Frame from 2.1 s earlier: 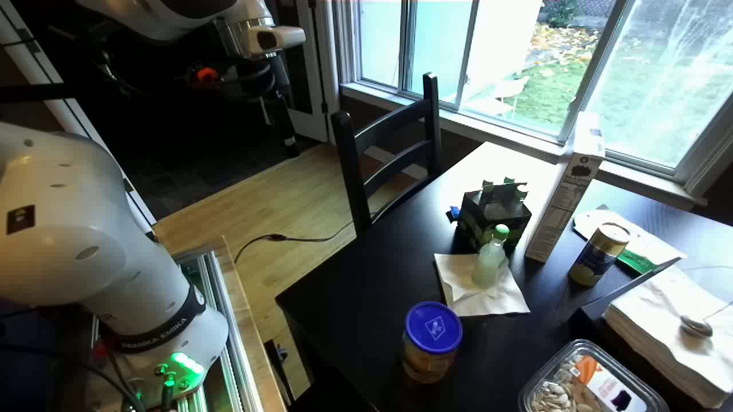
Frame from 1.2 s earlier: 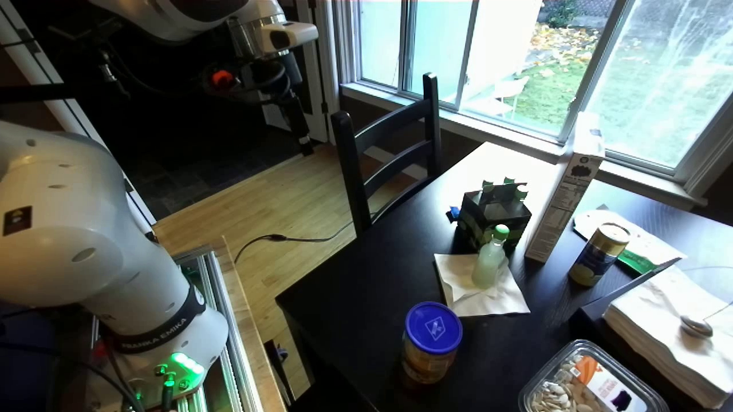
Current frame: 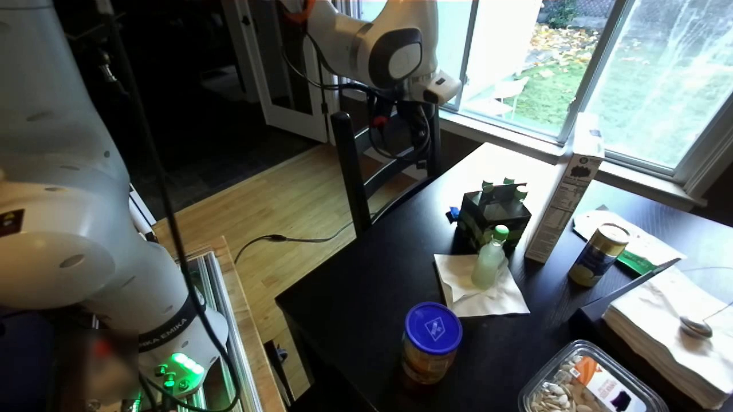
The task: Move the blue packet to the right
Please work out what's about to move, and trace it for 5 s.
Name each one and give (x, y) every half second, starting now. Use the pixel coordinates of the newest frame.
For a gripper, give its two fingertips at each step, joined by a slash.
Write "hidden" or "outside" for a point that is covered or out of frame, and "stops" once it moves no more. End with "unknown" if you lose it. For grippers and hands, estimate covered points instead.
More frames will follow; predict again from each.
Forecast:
gripper: (421, 166)/(416, 145) (424, 165)/(419, 144) (442, 193)/(441, 172) (447, 208)/(447, 187) (450, 209)/(449, 189) (452, 212)/(451, 198) (451, 211)/(451, 206) (453, 208)/(453, 208) (456, 205)/(457, 199) (454, 207)/(460, 191) (450, 208)/(460, 189)

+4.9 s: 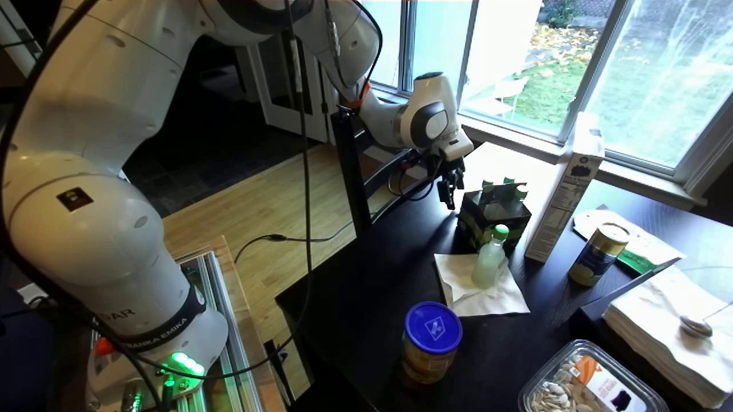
blue snack packet: hidden hidden hidden hidden hidden hidden (479, 205) (489, 172) (508, 134) (519, 120) (495, 138)
gripper: (452, 207)/(460, 189) (451, 206)/(467, 187) (454, 208)/(471, 191) (457, 208)/(469, 196) (457, 211)/(465, 203) (459, 212)/(460, 210) (465, 199)/(465, 199) (478, 161)/(478, 161) (492, 122)/(492, 122) (504, 97)/(504, 96) (476, 114)/(476, 114)

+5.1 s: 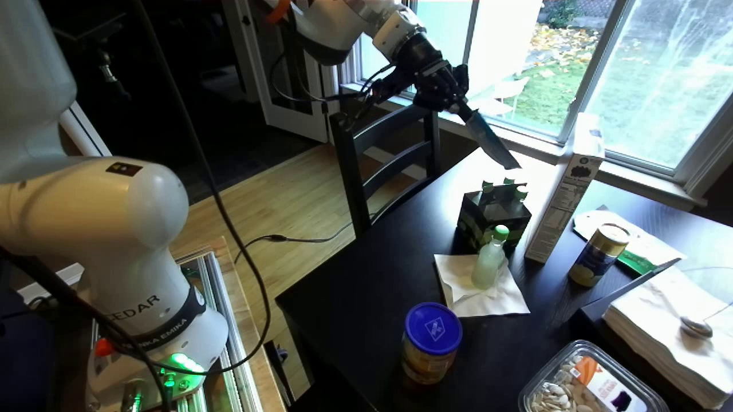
blue snack packet: (490, 141) (491, 151) (485, 158) (499, 187) (493, 212) (493, 213) (496, 227) (497, 241) (490, 252) (493, 258) (502, 259)
gripper: (471, 115)/(472, 115) (470, 122)/(470, 122) (465, 134)/(465, 134) (481, 159)/(482, 159) (475, 186)/(475, 186) (474, 188)/(474, 187) (483, 201)/(483, 200) (480, 211)/(480, 210) (472, 224)/(472, 224) (479, 232)/(480, 231) (491, 230)/(491, 230)

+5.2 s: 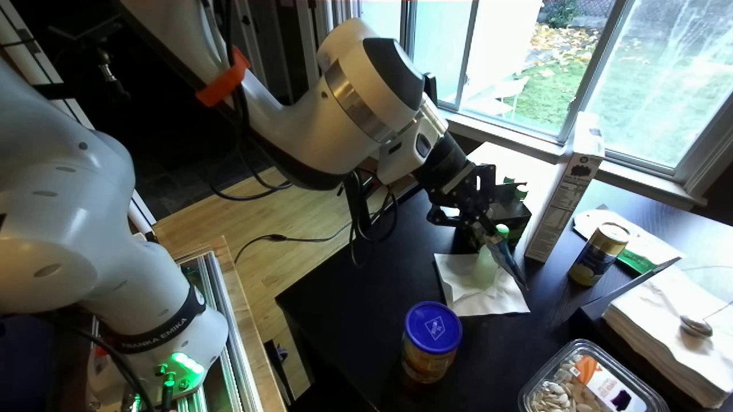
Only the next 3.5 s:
blue snack packet: (505, 260) (512, 264) (519, 269) (511, 278) (496, 298) (487, 311) stops
gripper: (491, 230)/(491, 230) (490, 242)/(490, 242) (507, 244)/(507, 244) (499, 260)/(499, 259) (474, 287)/(475, 286) (451, 296)/(465, 286) (406, 268)/(433, 250) (379, 240)/(400, 224)

